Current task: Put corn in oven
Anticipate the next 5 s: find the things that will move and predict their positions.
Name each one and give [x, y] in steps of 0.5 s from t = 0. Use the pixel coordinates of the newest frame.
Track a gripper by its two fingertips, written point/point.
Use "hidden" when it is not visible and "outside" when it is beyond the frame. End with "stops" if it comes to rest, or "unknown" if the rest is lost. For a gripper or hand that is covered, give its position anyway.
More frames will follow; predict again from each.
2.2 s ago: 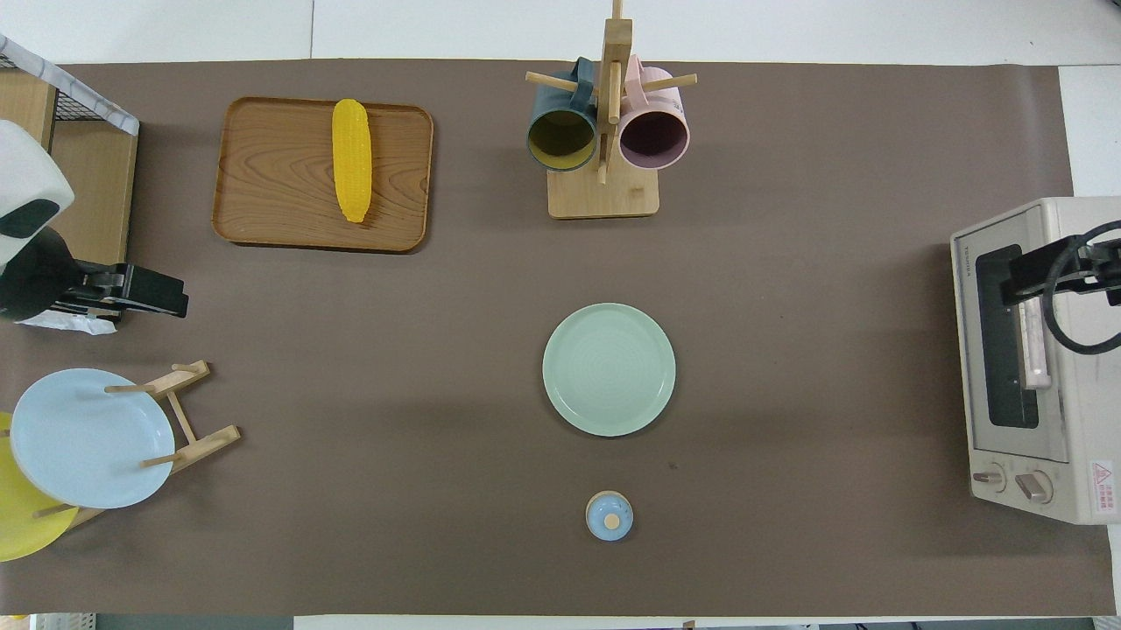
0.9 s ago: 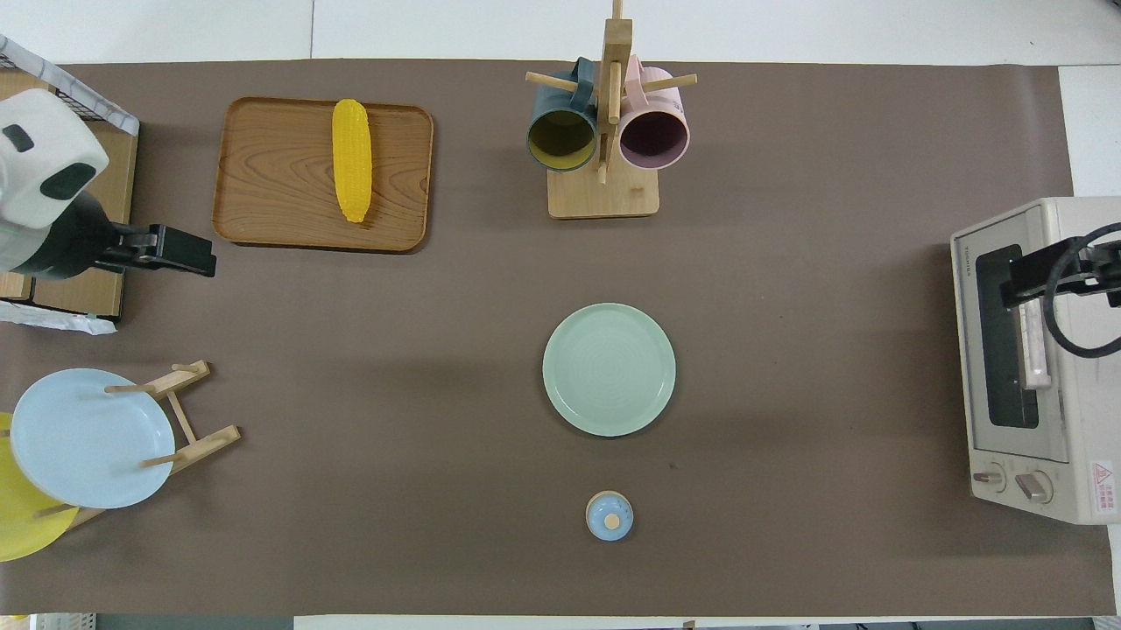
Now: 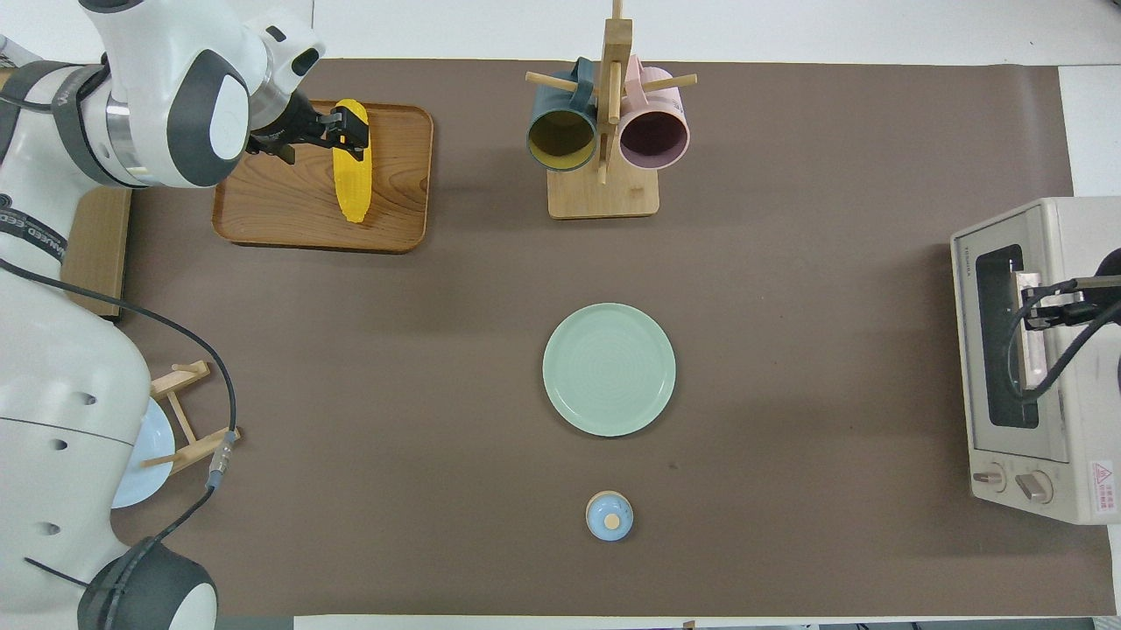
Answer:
yellow corn cob: [352, 161] [352, 161] [352, 161] [351, 161] [349, 159] [352, 162] [386, 217] [522, 341] [589, 379] [600, 376] [606, 371]
oven door with glass window: [1009, 334] [1009, 334] [1009, 334] [1009, 334] [1007, 334] [997, 335] [973, 336] [946, 337] [927, 341] [919, 342] [911, 343]
robot's left gripper: [354, 149]/[291, 153] [361, 129]/[299, 132] [368, 132]/[308, 135] [373, 131]/[314, 134] [366, 138]/[332, 140] [362, 125]/[326, 131] [433, 224]/[392, 231] [563, 335]/[523, 339] [614, 347]/[576, 348] [626, 341]/[590, 341] [626, 340]/[590, 339]
robot's right gripper: [1032, 320]/[1031, 320] [1030, 332]/[1029, 332] [1039, 330]/[1038, 330] [1042, 334]/[1041, 334] [1035, 334]/[1034, 334] [1013, 334]/[1013, 334] [953, 334]/[952, 334] [895, 330]/[894, 330] [868, 329]/[868, 329] [850, 331]/[849, 331] [834, 329]/[834, 329]

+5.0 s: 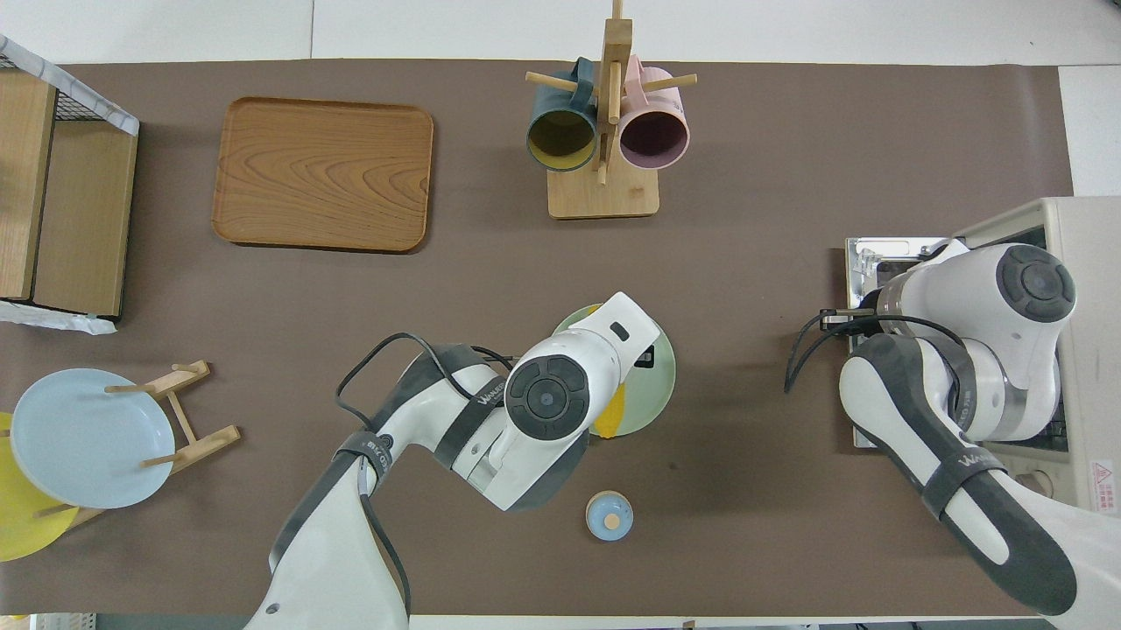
yellow corn cob: [606, 371] [607, 370] [608, 369] [608, 369] [608, 369] [608, 369] [608, 369] [608, 371] [644, 353] [717, 315] [865, 324]
pale green plate: [608, 369] [608, 369] [608, 369] [608, 369] [608, 369] [608, 369] [608, 369] [608, 371] [650, 355] [736, 322] [851, 326]
robot's left gripper: [626, 340]/[590, 339] [634, 342]/[580, 340] [622, 338]/[558, 338] [543, 321]/[472, 321] [368, 276]/[289, 278] [230, 252]/[144, 254] [179, 269]/[87, 271] [157, 316]/[56, 316] [178, 294]/[81, 294] [171, 286]/[74, 287] [170, 272]/[72, 273]
robot's right gripper: [834, 328]/[834, 328] [819, 315]/[819, 315] [838, 320]/[803, 321] [796, 341]/[721, 344] [650, 367]/[575, 356] [574, 376]/[508, 374] [554, 381]/[517, 382] [556, 387]/[535, 388] [580, 382]/[578, 382] [662, 330]/[661, 331] [775, 337]/[773, 338]

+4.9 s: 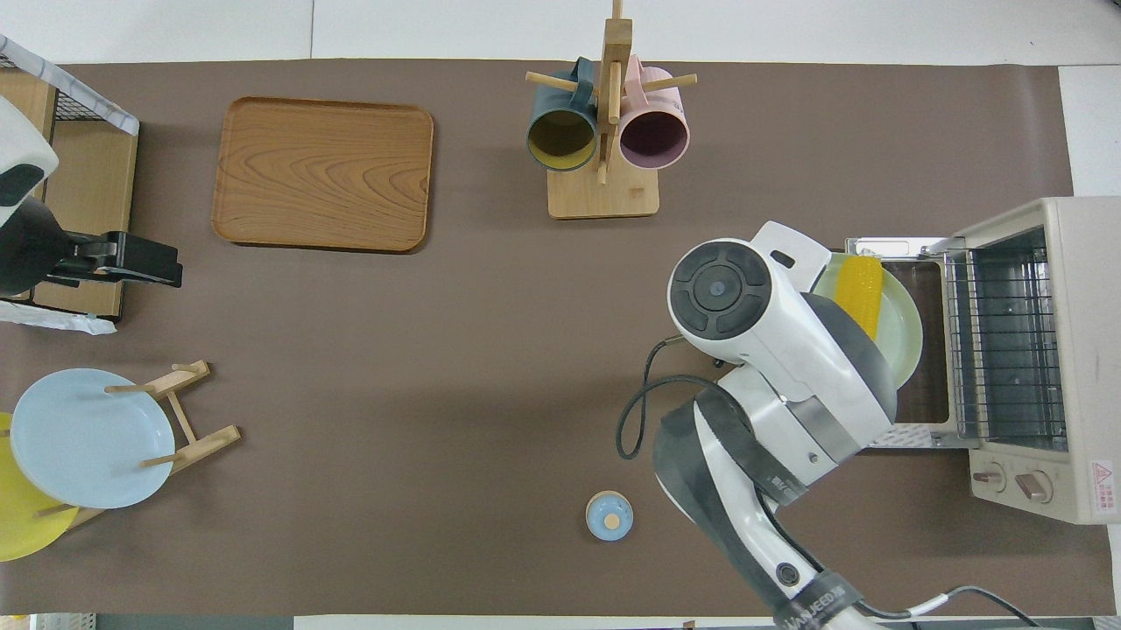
yellow corn cob: [855, 324] [934, 329] hidden hidden hidden hidden hidden hidden hidden [1000, 340] [1000, 340]
pale green plate: [851, 326] hidden hidden hidden hidden hidden [997, 341] stops
robot's right gripper: [765, 335]/[763, 335] [860, 336]/[857, 337] [881, 334]/[879, 334] [889, 342]/[887, 343] [928, 345]/[926, 345] [943, 348]/[941, 348] [970, 347]/[922, 354] [965, 343]/[920, 350] [910, 322]/[896, 324] [833, 347]/[832, 347] [821, 386]/[820, 386]

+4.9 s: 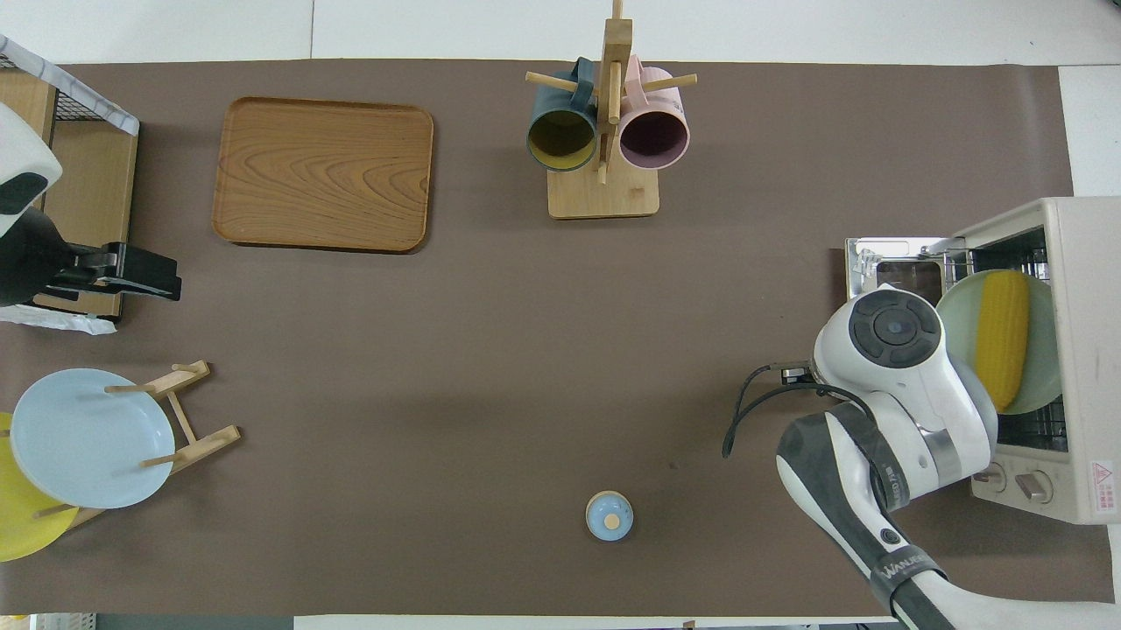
yellow corn cob: [1000, 340] [1000, 340] [1002, 340] [1010, 340] [1024, 338] hidden hidden hidden hidden hidden hidden
pale green plate: [997, 341] [997, 341] [998, 341] [1005, 341] [1024, 341] hidden [1061, 341] stops
oven door with glass window: [911, 343] [911, 343] [912, 343] [915, 342] [936, 339] [973, 335] [1006, 334] stops
robot's right gripper: [821, 380]/[820, 380] [831, 399]/[830, 399] [843, 405]/[842, 405] [847, 406]/[846, 406] [900, 397]/[899, 397] [969, 397]/[969, 397] [1025, 398]/[1024, 398] [1053, 391]/[1052, 391] [1069, 350]/[1068, 350] [1045, 334]/[1045, 334] [1053, 320]/[1015, 325]

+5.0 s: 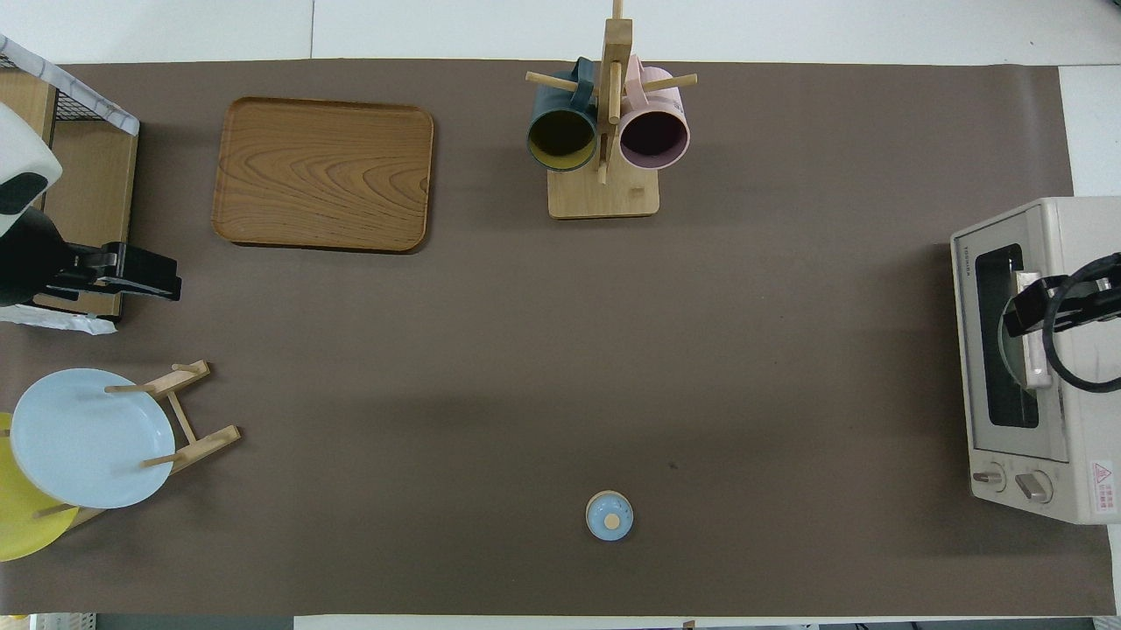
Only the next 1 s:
robot's right gripper: [1054, 320]/[1014, 325] [1080, 309]/[984, 323] [1091, 303]/[992, 311]

